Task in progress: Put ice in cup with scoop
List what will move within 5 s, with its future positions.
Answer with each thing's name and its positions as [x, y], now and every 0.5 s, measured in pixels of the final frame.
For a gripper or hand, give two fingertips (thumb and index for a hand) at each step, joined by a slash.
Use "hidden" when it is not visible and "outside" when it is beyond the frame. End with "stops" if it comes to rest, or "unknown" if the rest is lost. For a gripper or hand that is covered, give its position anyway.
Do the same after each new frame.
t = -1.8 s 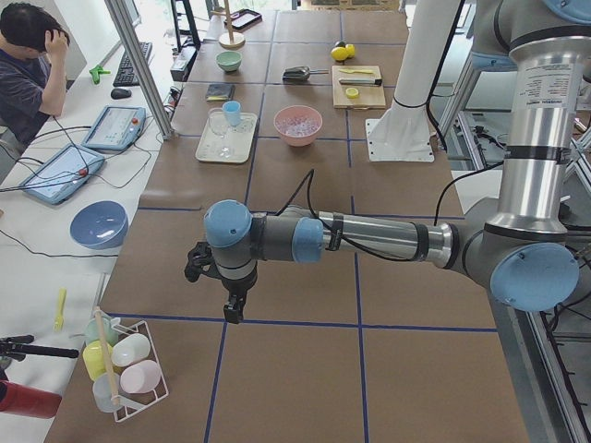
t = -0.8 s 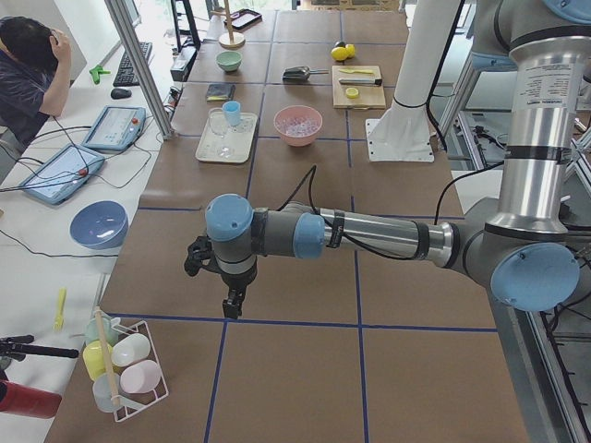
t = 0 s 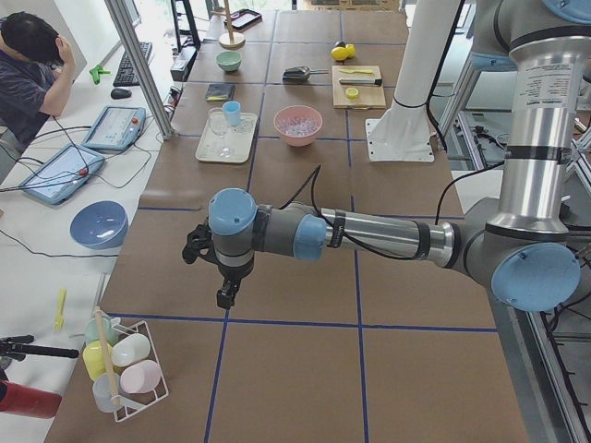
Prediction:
hand on the left: [56, 42]/[58, 36] [50, 42]/[55, 36] [43, 41]/[52, 36] [36, 42]/[45, 36] [29, 46]/[33, 35] [23, 49]/[23, 34] [35, 47]/[36, 35] [47, 45]/[49, 36] [45, 42]/[49, 35] [31, 39]/[41, 32] [42, 43]/[48, 36]
robot's left gripper: [230, 302]/[244, 271] [210, 290]/[231, 262] [204, 277]/[227, 252] [217, 233]/[243, 219] [235, 199]/[261, 192] [252, 171]/[276, 167] [273, 158]/[296, 156] [284, 154]/[305, 154] [285, 150]/[306, 151] stops
robot's right gripper: [296, 7]/[295, 0] [293, 7]/outside [291, 7]/outside [291, 8]/[288, 1] [291, 8]/[288, 1] [291, 8]/[288, 1] [291, 10]/[288, 3] [291, 12]/[288, 6] [291, 14]/[289, 8] [291, 19]/[290, 13] [299, 37]/[299, 31]

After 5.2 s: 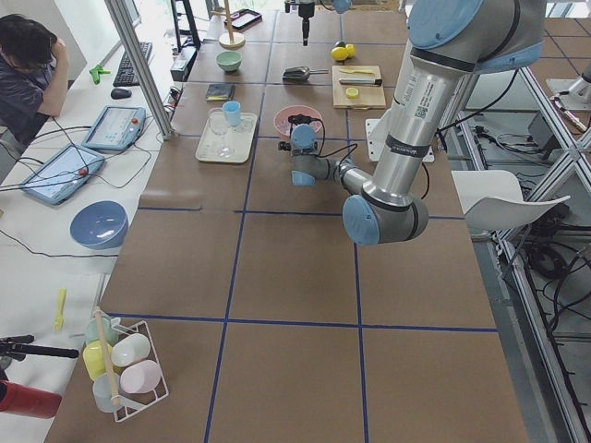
metal scoop: [300, 74] [300, 74] [300, 74] [300, 74] [300, 74] [299, 73] [298, 71] [293, 74] [290, 76] [288, 78] [295, 84]
hand on the left: [52, 46]/[55, 39] [60, 47]/[65, 39] [43, 47]/[46, 38] [23, 46]/[24, 37] [14, 37]/[22, 27] [8, 34]/[15, 26] [2, 32]/[8, 26] [15, 39]/[19, 46] [43, 50]/[48, 59] [74, 63]/[80, 70] [79, 65]/[86, 73]
hand on the right: outside outside outside outside outside outside [65, 82]/[71, 87] [61, 40]/[70, 45] [61, 45]/[64, 49] [61, 58]/[57, 60] [70, 62]/[70, 66]
robot's right gripper: [306, 47]/[306, 41] [318, 63]/[318, 55] [321, 75]/[322, 67] [322, 77]/[323, 71] [324, 80]/[325, 74] [324, 78]/[325, 76] [324, 75]/[324, 73] [318, 73]/[316, 71] [309, 73]/[306, 71] [310, 66]/[307, 64] [319, 62]/[315, 60]

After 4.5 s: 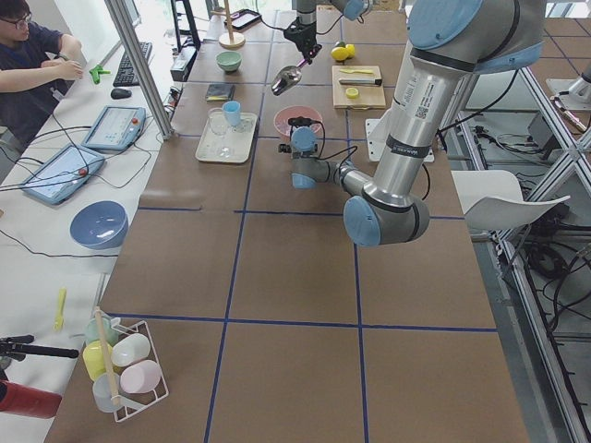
metal scoop: [288, 78] [296, 84] [303, 90] [307, 95] [308, 100] [307, 105] [306, 110] [305, 113] [304, 112] [302, 111] [300, 108]
hand on the left: [76, 64]/[82, 71] [79, 65]/[86, 73] [82, 67]/[90, 75] stops
hand on the right: [61, 59]/[56, 61] [71, 62]/[71, 67] [81, 66]/[85, 72] [86, 67]/[92, 74] stops
robot's right gripper: [310, 66]/[307, 64] [320, 62]/[316, 60] [326, 65]/[322, 64] [327, 71]/[323, 70] [329, 74]/[325, 72] [330, 78]/[326, 76] [325, 88]/[321, 86] [322, 95]/[318, 93] [321, 96]/[317, 94] stops

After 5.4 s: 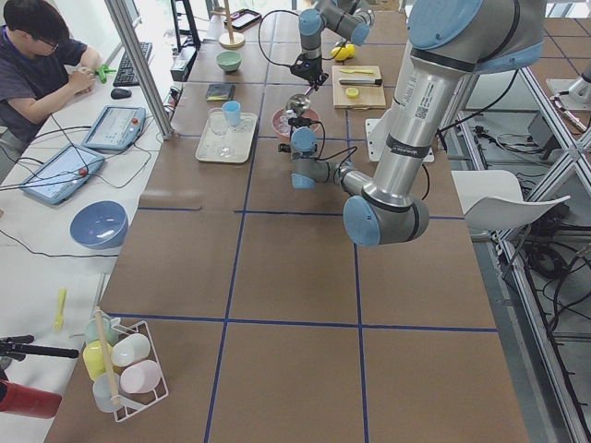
metal scoop: [298, 104] [293, 94] [279, 80] [266, 78] [254, 78] [243, 77] [243, 76] [244, 74] stops
robot's right gripper: [317, 91]/[313, 90] [315, 82]/[311, 81] [305, 71]/[302, 69] [295, 68]/[293, 66] [281, 70]/[279, 68] [272, 68]/[270, 65] [270, 61]/[267, 59] [269, 56]/[266, 54] [267, 50]/[263, 48] [266, 49]/[262, 46] [261, 46]/[257, 44]

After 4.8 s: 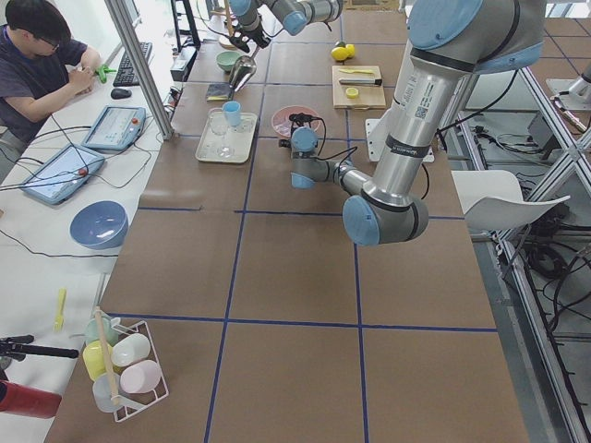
metal scoop: [243, 71] [241, 70] [240, 70] [246, 62] [258, 48] [270, 39] [281, 43] [288, 56] [296, 69] [300, 73] [300, 75]
robot's right gripper: [264, 48]/[261, 45] [258, 45]/[254, 43] [258, 46]/[254, 44] [265, 44]/[262, 42] [283, 42]/[281, 40] [300, 39]/[300, 36] [308, 42]/[309, 40] [316, 59]/[316, 57] [321, 75]/[321, 73] [325, 79]/[326, 77] [326, 80]/[326, 78]

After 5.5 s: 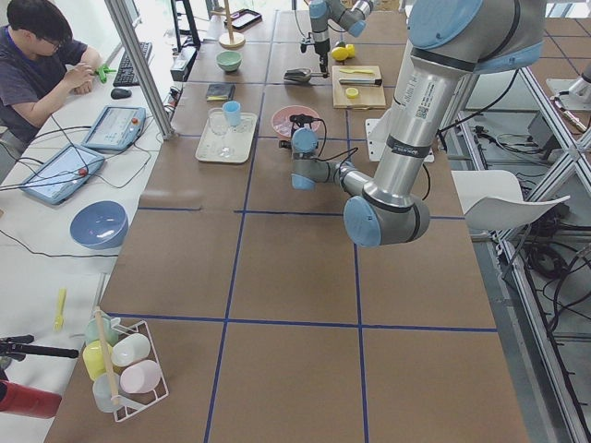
hand on the left: [84, 65]/[93, 71] [84, 65]/[93, 71] [83, 65]/[92, 71] [83, 66]/[91, 71] [83, 66]/[92, 72] [84, 66]/[94, 72] [87, 68]/[97, 74] [94, 76]/[104, 82] [102, 70]/[113, 74] stops
hand on the right: [88, 65]/[96, 71] [88, 65]/[96, 71] [88, 65]/[95, 71] [88, 65]/[95, 71] [88, 65]/[95, 71] [88, 65]/[96, 71] [87, 66]/[93, 72] [81, 71]/[80, 79] [75, 76]/[67, 83] stops
robot's left gripper: [286, 145]/[306, 146] [285, 145]/[306, 146] [284, 146]/[305, 147] [276, 153]/[298, 154] [253, 171]/[277, 170] [220, 200]/[246, 195] [208, 262]/[234, 249] [204, 315]/[226, 288] [212, 313]/[231, 283] [225, 320]/[238, 288] [230, 317]/[238, 284]
robot's right gripper: [326, 80]/[327, 77] [322, 79]/[324, 70] [307, 63]/[308, 55] [296, 37]/[293, 28] [300, 14]/[296, 5] [309, 9]/[307, 1] [314, 8]/[312, 1] stops

